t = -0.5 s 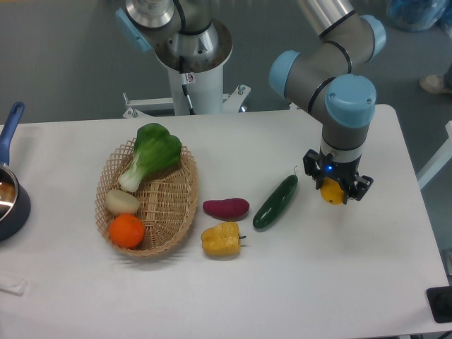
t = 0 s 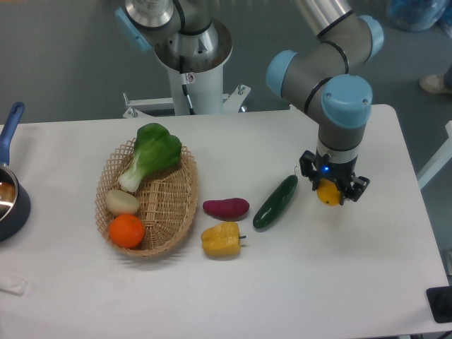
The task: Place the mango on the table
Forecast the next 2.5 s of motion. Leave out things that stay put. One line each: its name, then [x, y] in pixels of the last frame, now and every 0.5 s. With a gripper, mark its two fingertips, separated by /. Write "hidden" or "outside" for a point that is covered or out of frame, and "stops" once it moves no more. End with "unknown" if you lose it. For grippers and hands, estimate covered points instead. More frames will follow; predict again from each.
yellow mango: [331, 189] [293, 178] [255, 168] [233, 166] [230, 168] [230, 168]
gripper: [334, 198]/[329, 195] [300, 189]/[294, 186] [250, 180]/[243, 176] [237, 179]/[215, 163] [241, 177]/[213, 157] [300, 173]/[265, 159]

